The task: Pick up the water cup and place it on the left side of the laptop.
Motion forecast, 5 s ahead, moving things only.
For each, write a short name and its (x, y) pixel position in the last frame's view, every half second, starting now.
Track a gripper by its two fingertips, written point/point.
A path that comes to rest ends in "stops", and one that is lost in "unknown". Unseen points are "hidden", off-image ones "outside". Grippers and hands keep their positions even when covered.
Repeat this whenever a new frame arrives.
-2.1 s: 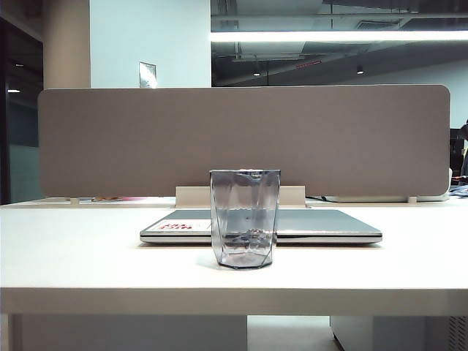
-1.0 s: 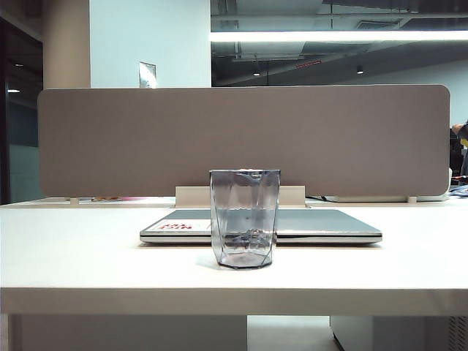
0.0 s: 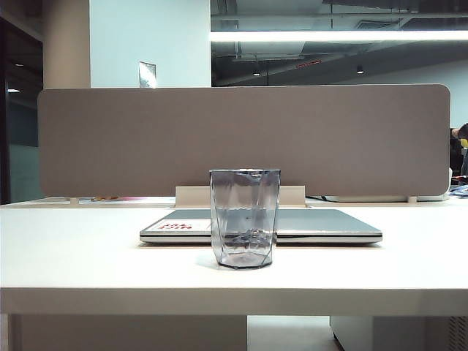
robot's left gripper: outside outside outside outside outside outside (5, 88)/(7, 87) (22, 108)/(24, 107) (20, 114)/(22, 114) (19, 116)/(21, 115) (18, 119)/(20, 119)
robot's right gripper: outside outside (452, 15)/(453, 16) (386, 83)/(387, 83) (365, 75)/(366, 75) (337, 89)/(338, 89) (300, 113)/(317, 124) (278, 114)/(294, 125) (266, 139)/(296, 155) (266, 168)/(298, 179) (261, 185)/(277, 190)

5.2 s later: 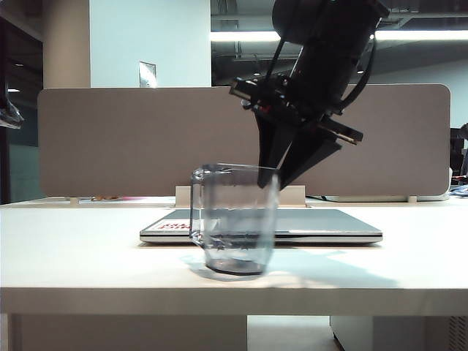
clear faceted cup with handle: (236, 217) (243, 219) (240, 216) (241, 216) (245, 217) (247, 218) (251, 219) stops
robot's left gripper: (17, 121)/(19, 120) (16, 121)/(18, 121) (13, 122)/(15, 122) (13, 123)/(15, 122) (13, 124)/(15, 123) (10, 128)/(12, 127) (10, 129)/(12, 128) (9, 129)/(11, 128) (9, 129)/(11, 128) (43, 123)/(45, 123) (111, 153)/(112, 153)
robot's right gripper: (260, 188)/(276, 192) (258, 185)/(268, 187) (263, 187)/(265, 187) (259, 185)/(261, 184) (267, 184)/(269, 184) (265, 182)/(267, 182) (262, 200)/(274, 195) (253, 179)/(270, 174) (256, 139)/(273, 137) (281, 101)/(282, 101) (316, 20)/(317, 21)

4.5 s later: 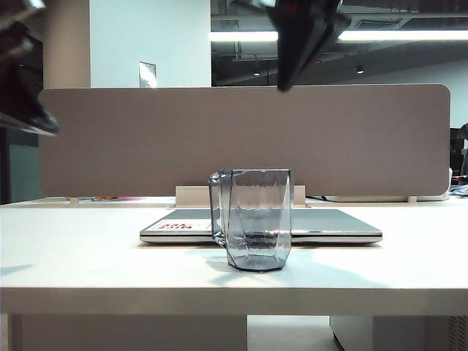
clear faceted cup with handle: (253, 219) (253, 219) (253, 219) (253, 219) (253, 219) (253, 219) (256, 219) (258, 219) (260, 201) (218, 175) (158, 165)
robot's left gripper: (57, 129)/(58, 129) (113, 156)/(115, 155) (168, 167)/(173, 166) (191, 193)/(210, 190) (204, 202)/(223, 201) (214, 198)/(233, 197) (225, 193)/(230, 192) (227, 192)/(229, 192) (227, 179)/(229, 179) (204, 145)/(206, 144) (123, 150)/(125, 150)
robot's right gripper: (283, 89)/(284, 89) (320, 17)/(320, 17) (382, 26)/(383, 26) (397, 8)/(397, 9) stops

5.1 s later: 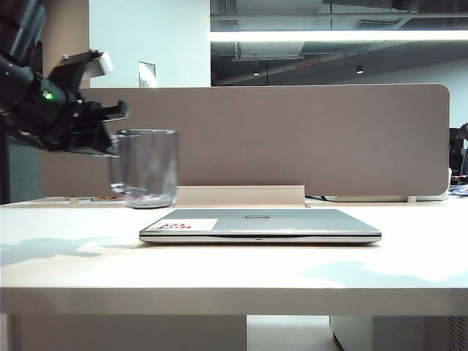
clear faceted cup with handle: (145, 168) (117, 184) (112, 187) (111, 194) (111, 201) stops
robot's left gripper: (112, 151)/(114, 151) (85, 165)/(87, 165) (80, 169)/(82, 169) (78, 187)/(80, 187) (80, 190)/(82, 190) (75, 200)/(81, 200) (65, 196)/(79, 196) (52, 168)/(54, 168) (34, 149)/(36, 148) (39, 142)/(41, 141) (20, 175)/(22, 175)
robot's right gripper: (397, 9)/(397, 10) (397, 9)/(397, 9) (401, 11)/(402, 11) (402, 11)/(403, 11) (402, 11)/(403, 11) (402, 11)/(403, 11) (402, 11)/(403, 11) outside outside outside (461, 122)/(462, 123)

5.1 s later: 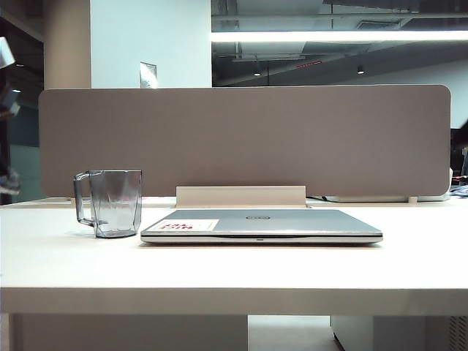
robot's left gripper: (14, 187)/(16, 186) outside outside/(2, 214) (10, 211)/(12, 210) outside outside outside stops
robot's right gripper: (462, 140)/(463, 140) outside outside outside outside outside outside outside outside outside outside

